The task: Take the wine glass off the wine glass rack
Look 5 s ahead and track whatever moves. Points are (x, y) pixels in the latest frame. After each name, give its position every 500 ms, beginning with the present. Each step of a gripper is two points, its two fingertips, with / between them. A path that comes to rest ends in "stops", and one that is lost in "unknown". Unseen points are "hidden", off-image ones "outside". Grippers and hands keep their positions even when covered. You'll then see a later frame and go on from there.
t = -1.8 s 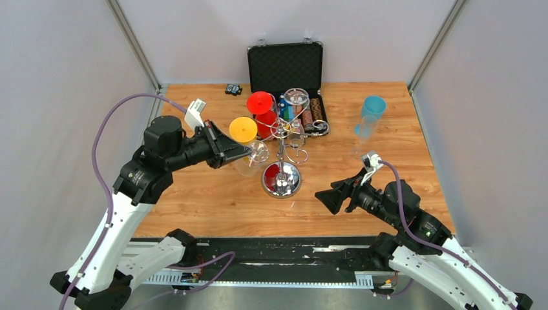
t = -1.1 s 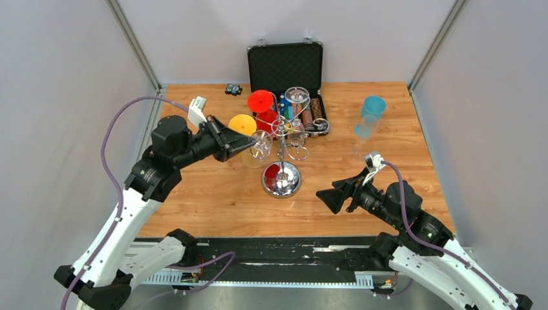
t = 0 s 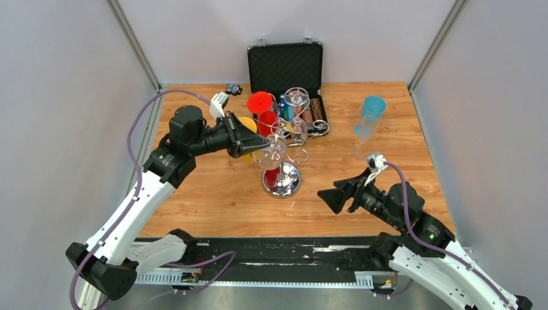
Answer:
clear wine glass: (271, 153) (271, 160) (271, 168) (265, 177) (256, 184) (246, 180) (232, 168) (229, 160) (230, 151) (231, 146) (233, 141)
robot's left gripper: (270, 142)/(270, 142) (270, 149)/(270, 149) (268, 157)/(268, 157) (262, 174)/(262, 174) (251, 187)/(251, 187) (242, 188)/(242, 188) (227, 187)/(227, 187) (223, 184)/(223, 184) (226, 177)/(226, 177) (227, 173)/(227, 173) (230, 169)/(230, 169)
robot's right gripper: (318, 192)/(332, 183) (319, 194)/(334, 185) (321, 192)/(337, 184) (325, 189)/(342, 180) (321, 194)/(336, 183) (308, 192)/(319, 183) (285, 190)/(293, 181) (264, 176)/(272, 171) (245, 167)/(252, 165) (238, 165)/(244, 164) (233, 161)/(237, 162)

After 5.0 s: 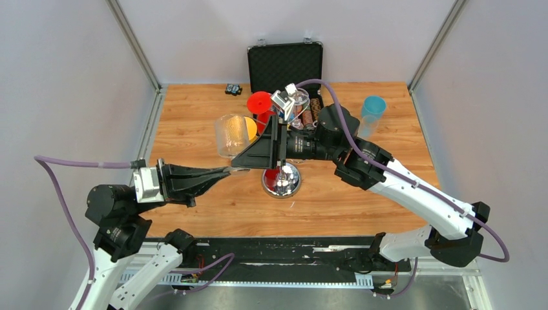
clear wine glass: (233, 140) (231, 138) (228, 138) (224, 138) (223, 138) (244, 147) (266, 156) (283, 168) (291, 185) (285, 197) (274, 203)
robot's left gripper: (230, 169)/(230, 169) (230, 168)/(230, 168) (229, 169)/(229, 169) (227, 171)/(227, 171) (226, 171)/(226, 171) (233, 170)/(234, 175) (233, 157)/(239, 188) (229, 158)/(236, 195) (231, 156)/(240, 184) (236, 167)/(246, 185) (233, 178)/(247, 189)
robot's right gripper: (232, 161)/(237, 162) (230, 158)/(233, 160) (228, 157)/(230, 159) (226, 158)/(227, 159) (225, 159)/(225, 159) (236, 165)/(236, 165) (253, 172)/(253, 171) (289, 188)/(289, 185) (299, 203)/(300, 199) (294, 213)/(295, 209) (281, 212)/(282, 208)

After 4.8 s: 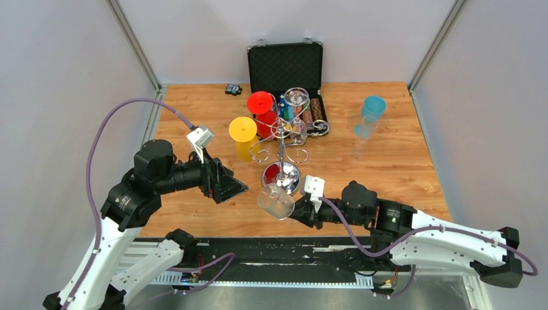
clear wine glass: (277, 203) (267, 202) (256, 202) (246, 201) (243, 202) (240, 203) (236, 199) (227, 187) (219, 175) (215, 162) (209, 149)
robot's left gripper: (234, 173)/(248, 186) (231, 184)/(246, 195) (229, 190)/(243, 199) (229, 196)/(235, 200) (229, 199)/(232, 200) (229, 198)/(229, 198) (222, 194)/(222, 194) (213, 186)/(213, 186) (207, 170)/(207, 170) (203, 159)/(203, 159) (198, 146)/(198, 146)
robot's right gripper: (285, 214)/(286, 210) (273, 207)/(274, 203) (260, 207)/(261, 203) (256, 206)/(257, 202) (254, 206)/(255, 201) (252, 206)/(254, 202) (251, 203)/(255, 192) (263, 196)/(272, 180) (277, 196)/(292, 178) (288, 202)/(304, 184) (296, 204)/(312, 186)

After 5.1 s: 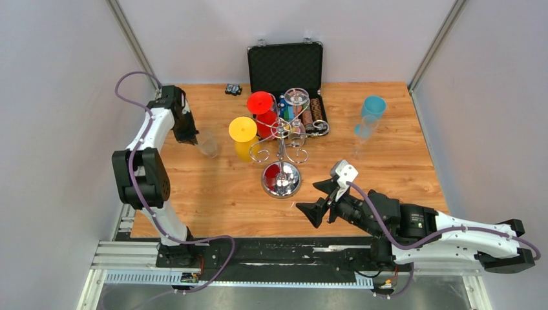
clear wine glass: (207, 145) (205, 132) stops
robot's left gripper: (196, 142)/(196, 142) (194, 129)/(194, 129) (193, 128)/(194, 128) (188, 128)/(197, 126) (187, 130)/(199, 124) (195, 137)/(210, 129) (197, 140)/(213, 135) (206, 149)/(219, 147) (220, 144)/(225, 140) (229, 140)/(232, 133) (234, 134)/(236, 131)
robot's right gripper: (297, 204)/(312, 186) (298, 205)/(313, 186) (296, 206)/(313, 186) (296, 206)/(314, 186) (297, 204)/(315, 184) (300, 200)/(320, 182) (307, 193)/(329, 178) stops

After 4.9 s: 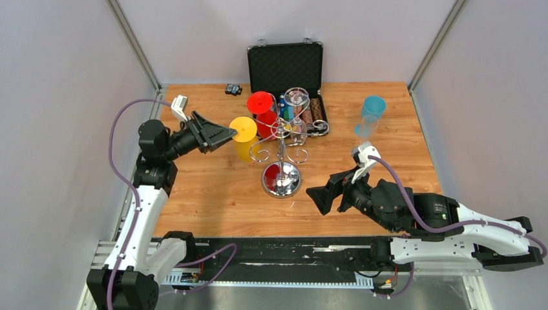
yellow wine glass: (245, 139) (233, 142) (237, 141) (241, 140) (243, 140) (245, 139) (245, 139) (243, 141) (243, 139) (245, 134) (244, 133)
robot's left gripper: (234, 135)/(236, 131) (233, 128)/(234, 126) (234, 129)/(235, 126) (231, 131)/(234, 126) (227, 134)/(232, 129) (231, 132)/(237, 126) (236, 130)/(241, 125) (238, 127)/(242, 122) (241, 128)/(246, 122) (246, 126)/(247, 125) (246, 126)/(246, 126)

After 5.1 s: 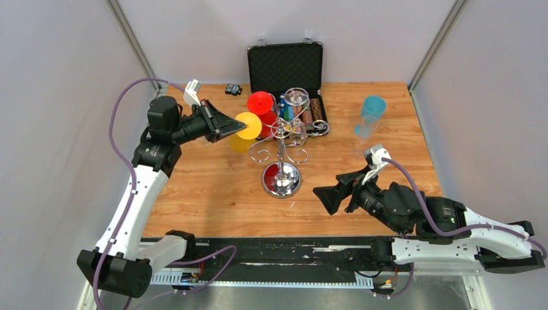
yellow wine glass: (244, 133) (241, 131) (240, 128) (239, 124) (247, 123) (251, 125) (249, 132) (244, 140) (239, 154) (237, 169) (236, 182)
robot's left gripper: (245, 125)/(245, 125) (241, 123)/(241, 123) (240, 119)/(240, 119) (240, 115)/(240, 115) (249, 113)/(249, 113) (253, 118)/(253, 118) (251, 126)/(251, 126) (244, 136)/(244, 136) (237, 153)/(237, 153) (237, 171)/(237, 171) (239, 191)/(239, 191)
robot's right gripper: (314, 189)/(336, 177) (316, 188)/(337, 177) (320, 188)/(340, 176) (322, 188)/(342, 176) (322, 188)/(343, 177) (322, 188)/(342, 176) (317, 188)/(338, 177) (313, 186)/(335, 174) (307, 183)/(329, 170) (285, 182)/(308, 163) (267, 181)/(291, 160)

